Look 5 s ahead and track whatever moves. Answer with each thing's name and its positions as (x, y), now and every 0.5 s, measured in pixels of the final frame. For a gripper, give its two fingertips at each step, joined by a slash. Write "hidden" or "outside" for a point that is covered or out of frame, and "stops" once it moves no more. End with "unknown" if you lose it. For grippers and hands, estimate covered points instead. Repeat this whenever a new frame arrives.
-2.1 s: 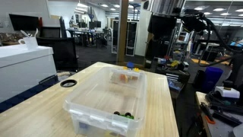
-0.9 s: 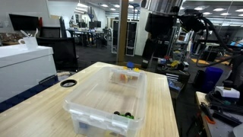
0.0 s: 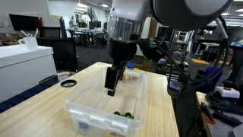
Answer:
large clear plastic bin: (106, 102) (106, 102) (106, 102) (104, 103) (100, 107) (97, 108) (96, 106) (94, 105) (91, 108) (88, 106) (84, 104)
blue and green toy block: (85, 124) (85, 124) (85, 124) (82, 127) (78, 131) (77, 130) (78, 122) (78, 117) (74, 123) (72, 122) (70, 120)
green toy car: (123, 119) (123, 119) (123, 119) (121, 120) (117, 121) (116, 123) (115, 122) (113, 122) (112, 124) (109, 124) (106, 124)
robot gripper: (110, 96)/(120, 80) (92, 105)/(104, 88) (85, 104)/(99, 87) (76, 117)/(91, 94) (72, 126)/(87, 103) (74, 130)/(87, 110) (73, 126)/(84, 109) (71, 124)/(81, 109) (67, 132)/(78, 113) (66, 131)/(76, 116) (66, 125)/(73, 116)

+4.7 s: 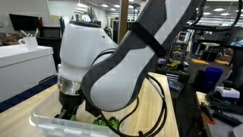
blue and green toy block: (70, 121) (70, 119) (76, 62) (119, 46) (124, 57) hidden hidden hidden hidden hidden hidden
robot gripper: (65, 128)/(73, 117) (66, 123)/(72, 115) (71, 64)/(79, 58) (117, 46)/(122, 45) (121, 56)/(126, 56) (119, 61)/(127, 63) (111, 60)/(124, 65) (87, 47)/(110, 57) (77, 72)/(102, 70) (80, 96)/(102, 83) (86, 102)/(106, 87)

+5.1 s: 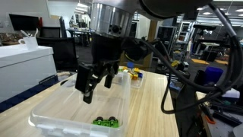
green toy car: (106, 124) (106, 124) (106, 124) (106, 124) (106, 124) (106, 124) (106, 124) (106, 124) (106, 124) (105, 123) (107, 118)
robot gripper: (87, 103)/(107, 88) (111, 117)/(125, 96) (116, 107)/(129, 91) (116, 108)/(126, 90) (113, 110)/(119, 91) (114, 121)/(119, 101) (113, 128)/(118, 108) (108, 130)/(114, 111) (106, 131)/(112, 114) (101, 128)/(106, 117) (102, 119)/(107, 111)

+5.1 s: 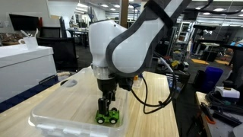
green toy car: (107, 116) (106, 117) (106, 117) (106, 117) (106, 119) (105, 111) (115, 78) (137, 55) (145, 56) (140, 53) (138, 60)
robot gripper: (103, 116)/(107, 110) (104, 114)/(112, 97) (107, 119)/(113, 101) (103, 126)/(110, 109) (98, 129)/(105, 114) (99, 118)/(105, 107) (110, 82)/(117, 74) (131, 56)/(139, 53) (140, 56)/(148, 53) (136, 53)/(142, 51) (127, 51)/(137, 51)

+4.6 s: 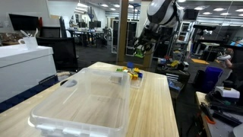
green toy car: (139, 52) (137, 61) (135, 71) (134, 78) (134, 78) (134, 78) (134, 78) (134, 78) hidden hidden (134, 78)
robot gripper: (135, 52)/(141, 51) (125, 50)/(135, 51) (115, 48)/(130, 51) (107, 51)/(125, 53) (107, 72)/(123, 66) (107, 93)/(121, 79) (107, 110)/(120, 91) (109, 120)/(119, 100) (109, 132)/(117, 111) (110, 135)/(116, 119) (109, 132)/(115, 115)

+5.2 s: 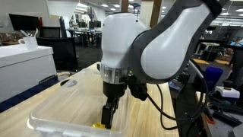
large clear plastic bin: (85, 106) (85, 106) (85, 106) (87, 107) (90, 108) (90, 109) (94, 111) (96, 111) (97, 109) (98, 106) (99, 103)
yellow toy block: (103, 128) (103, 127) (103, 127) (104, 126) (107, 126) (107, 127) (110, 128) (111, 127) (111, 124) (111, 120) (107, 121)
robot gripper: (107, 129)/(114, 112) (104, 123)/(112, 105) (106, 123)/(113, 104) (119, 126)/(118, 107) (126, 126)/(120, 108) (128, 133)/(116, 110) (133, 123)/(118, 102) (133, 129)/(113, 110) (125, 127)/(105, 111) (118, 122)/(99, 108) (117, 117)/(100, 103)

